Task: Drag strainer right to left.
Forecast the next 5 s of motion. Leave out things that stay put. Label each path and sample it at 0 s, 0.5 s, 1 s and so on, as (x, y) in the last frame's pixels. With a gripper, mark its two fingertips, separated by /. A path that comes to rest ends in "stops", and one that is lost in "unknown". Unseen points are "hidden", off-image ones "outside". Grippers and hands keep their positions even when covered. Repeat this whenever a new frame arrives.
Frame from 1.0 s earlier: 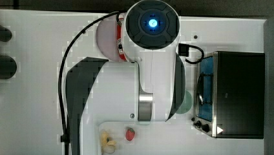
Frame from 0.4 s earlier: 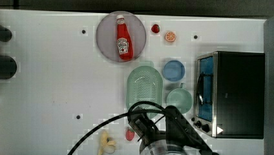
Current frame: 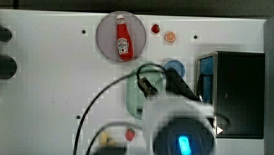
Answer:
green oval strainer: (145, 90) (145, 90) (145, 90) (145, 90) (140, 90) (135, 89) (115, 91) (101, 91) (93, 90) (83, 90) (70, 91)
gripper: (165, 111)/(147, 87) (152, 106)/(143, 88) (143, 97)/(140, 79) (140, 101)/(137, 84) (134, 102)/(132, 85) (127, 102)/(127, 85) (105, 102)/(104, 85) (93, 103)/(92, 86) (86, 100)/(86, 83) (69, 100)/(68, 83) (56, 101)/(55, 84)

